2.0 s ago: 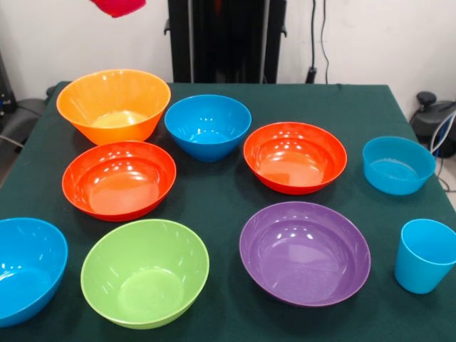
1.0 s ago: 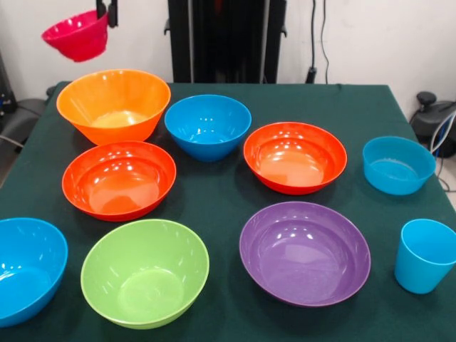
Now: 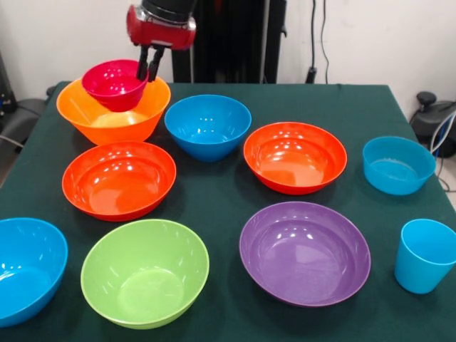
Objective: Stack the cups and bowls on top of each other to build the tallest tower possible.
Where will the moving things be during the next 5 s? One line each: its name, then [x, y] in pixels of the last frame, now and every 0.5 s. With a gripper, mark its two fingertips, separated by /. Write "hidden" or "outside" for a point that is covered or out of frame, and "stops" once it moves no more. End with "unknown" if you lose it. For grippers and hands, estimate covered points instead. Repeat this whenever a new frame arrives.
small pink bowl: [115, 85] [95, 85] [75, 88] [64, 93] [63, 95] [67, 96] [78, 96] [90, 93] [98, 90] [109, 94] [123, 99]
gripper: [146, 80]/[146, 80] [130, 85]/[130, 85] [106, 90]/[106, 90] [95, 96]/[95, 96] [95, 98]/[95, 98] [99, 97]/[99, 97] [111, 97]/[111, 97] [123, 93]/[123, 93] [127, 91]/[127, 91] [135, 94]/[135, 94] [151, 102]/[151, 102]

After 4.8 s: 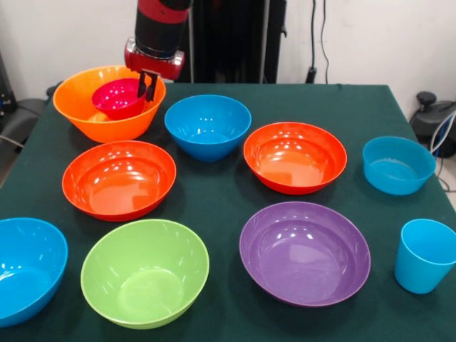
small pink bowl: [119, 99] [130, 100] [133, 100] stops
large orange bowl: [109, 104] [121, 102] [125, 102] stops
gripper: [145, 99]/[145, 99] [160, 106]/[144, 102] [161, 107]/[142, 102] [152, 97]/[131, 91] [151, 49]/[129, 42] [157, 15]/[133, 8] [165, 30]/[139, 26] [176, 60]/[149, 56] [250, 101]/[221, 98] [297, 150]/[267, 143] [320, 219]/[286, 207]

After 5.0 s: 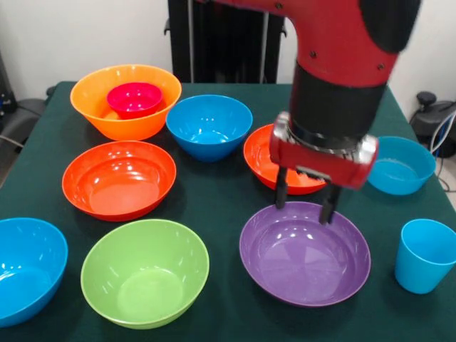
light blue cup: [426, 256] [426, 256] [426, 256] [426, 256] [426, 256] [426, 256] [426, 256] [423, 260] [409, 297] [404, 320] [404, 319]
gripper: [317, 213]/[284, 202] [370, 274]/[333, 261] [435, 274]/[392, 260] outside/[449, 234] outside outside outside/[439, 214] [422, 260]/[391, 246] [368, 272]/[339, 257] [358, 268]/[354, 267] [364, 269]/[364, 269]

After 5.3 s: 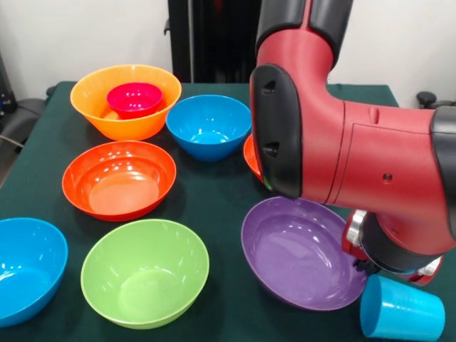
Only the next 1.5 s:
light blue cup: [402, 308] [404, 315] [406, 320] [408, 323]
gripper: [367, 271]/[367, 271] [363, 278]/[363, 278] [365, 278]/[365, 278] [390, 286]/[358, 273]

